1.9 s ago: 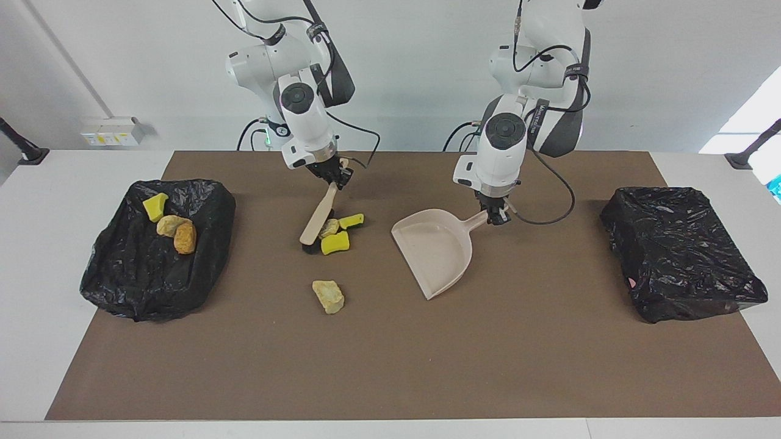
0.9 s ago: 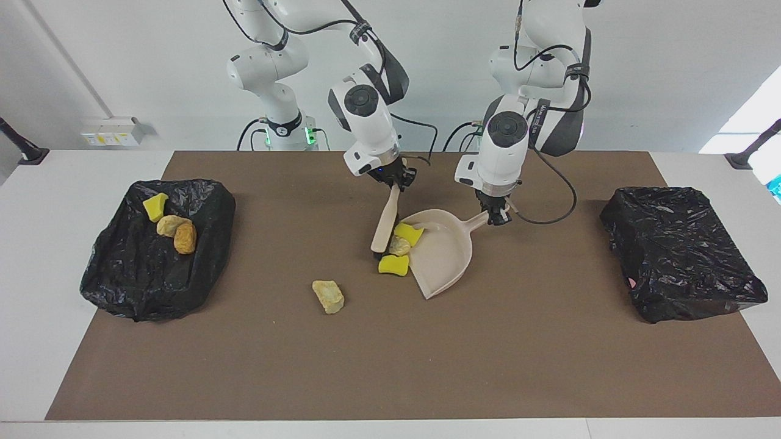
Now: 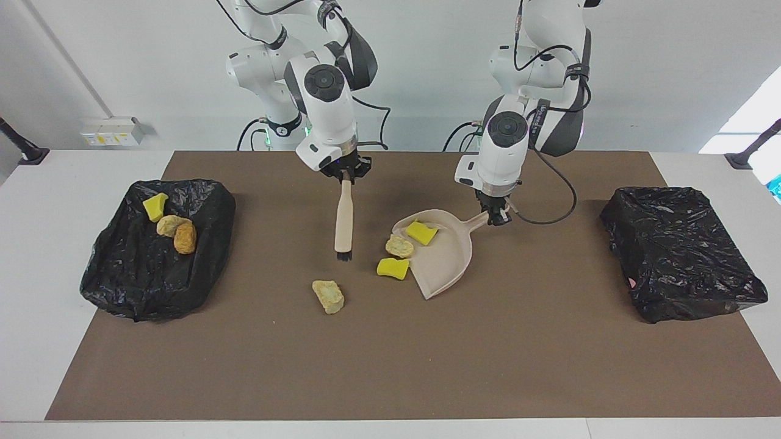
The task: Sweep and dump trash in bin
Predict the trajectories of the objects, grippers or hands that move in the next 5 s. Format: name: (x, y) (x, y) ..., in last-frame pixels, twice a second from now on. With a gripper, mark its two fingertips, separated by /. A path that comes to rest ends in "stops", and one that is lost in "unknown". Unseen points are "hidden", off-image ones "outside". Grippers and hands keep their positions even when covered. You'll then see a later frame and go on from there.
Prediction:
beige hand brush: (344, 218) (288, 262) (312, 273) (373, 254) (405, 240) (384, 235) (360, 222) (395, 195) (419, 184) stops
beige dustpan: (436, 249) (436, 251) (436, 251) (436, 251) (437, 254) (450, 263) (473, 274) (532, 263) (594, 244) (678, 216) (717, 190)
yellow sponge piece: (421, 232) (420, 234) (420, 234) (425, 232) (435, 234) (450, 244) (469, 254) (522, 244) (581, 224) (655, 199) (694, 174)
yellow sponge piece: (393, 268) (390, 270) (390, 270) (432, 258) (454, 256) (468, 268) (495, 274) (556, 262) (616, 240) (693, 210) (736, 185)
small bread piece: (399, 246) (398, 249) (398, 249) (405, 239) (417, 235) (425, 247) (444, 260) (498, 254) (558, 234) (638, 212) (676, 187)
large bread piece: (328, 296) (328, 296) (333, 295) (398, 270) (430, 261) (439, 271) (466, 283) (527, 274) (591, 254) (674, 227) (714, 200)
robot's left gripper: (485, 215)/(491, 223) (485, 216)/(490, 225) (484, 217)/(490, 226) (484, 217)/(490, 226) (485, 218)/(491, 227) (486, 222)/(493, 230) (509, 223)/(519, 230) (561, 205)/(573, 211) (618, 182)/(630, 188) (677, 155)/(690, 159) (727, 124)/(742, 128)
robot's right gripper: (343, 182)/(352, 182) (281, 226)/(291, 225) (294, 241)/(304, 239) (360, 226)/(368, 223) (391, 211)/(399, 207) (352, 214)/(361, 211) (347, 190)/(357, 188) (384, 166)/(393, 165) (410, 157)/(418, 157) (419, 163)/(427, 163) (413, 159)/(436, 159)

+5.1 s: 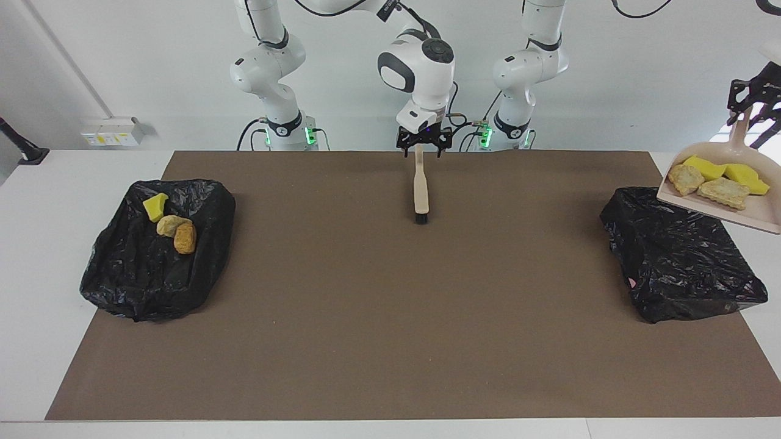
beige dustpan: (726, 183) (736, 205) (728, 211) (725, 213) (726, 215) (728, 218) (734, 221) (747, 221) (746, 223) (722, 227) (666, 232)
yellow sponge piece: (704, 167) (726, 190) (722, 193) (712, 195) (696, 203) (693, 204) (690, 209) (690, 217) (693, 221) hidden (693, 221)
yellow sponge piece: (747, 178) (768, 201) (756, 211) (741, 216) (722, 223) (715, 228) (708, 237) (706, 252) (713, 261) stops
small bread piece: (685, 179) (702, 202) (693, 202) (681, 201) (666, 209) (661, 217) (660, 217) (660, 217) (660, 217) (660, 217) hidden
large bread piece: (724, 193) (741, 217) (720, 222) (699, 224) (675, 236) (666, 245) (666, 245) (666, 245) (666, 245) (666, 245) hidden
robot's left gripper: (732, 124)/(747, 128) (764, 145)/(780, 148) (775, 152)/outside outside outside outside outside outside outside outside (703, 163)/(721, 168)
robot's right gripper: (407, 156)/(437, 156) (367, 145)/(401, 141) (301, 154)/(340, 145) (226, 163)/(269, 159) (180, 160)/(223, 162) (191, 145)/(233, 147) (201, 144)/(245, 145) (197, 144)/(240, 146) (192, 147)/(237, 147) (190, 154)/(234, 154) (188, 153)/(233, 153)

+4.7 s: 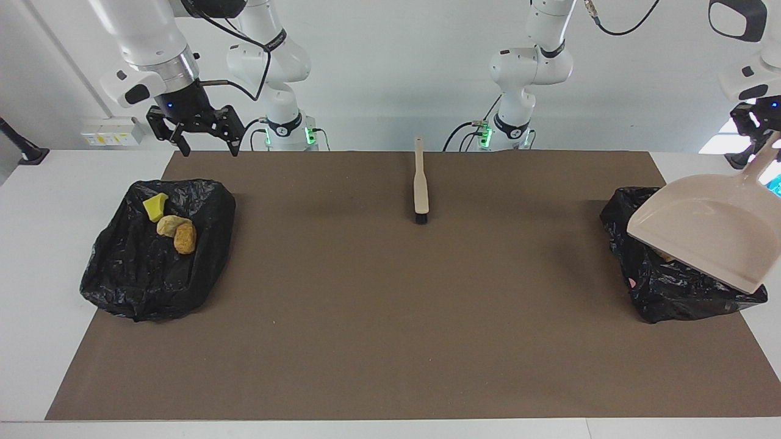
beige dustpan: (713, 227) (631, 237) (528, 245) (456, 278) (435, 288) (430, 289) stops
robot's left gripper: (762, 152)/outside (655, 168)/(671, 172) (532, 181)/(545, 184) (449, 221)/(461, 224) (439, 231)/(450, 233) (428, 232)/(440, 234) (426, 233)/(438, 235) (424, 233)/(436, 235) (417, 230)/(444, 234) (455, 230)/(489, 232) (517, 201)/(552, 205)

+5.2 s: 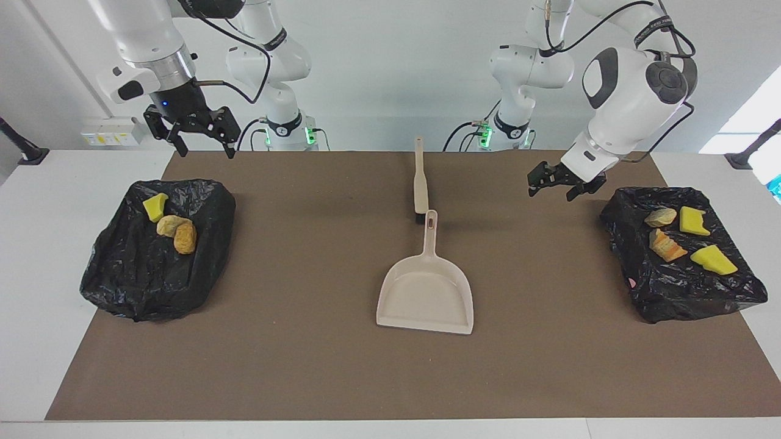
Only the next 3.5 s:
robot's left gripper: (532, 194)/(567, 198) (575, 179)/(609, 185) (600, 168)/(636, 173) (620, 156)/(661, 161) (610, 153)/(652, 156) (597, 152)/(640, 154) (600, 150)/(642, 152) (591, 149)/(634, 152)

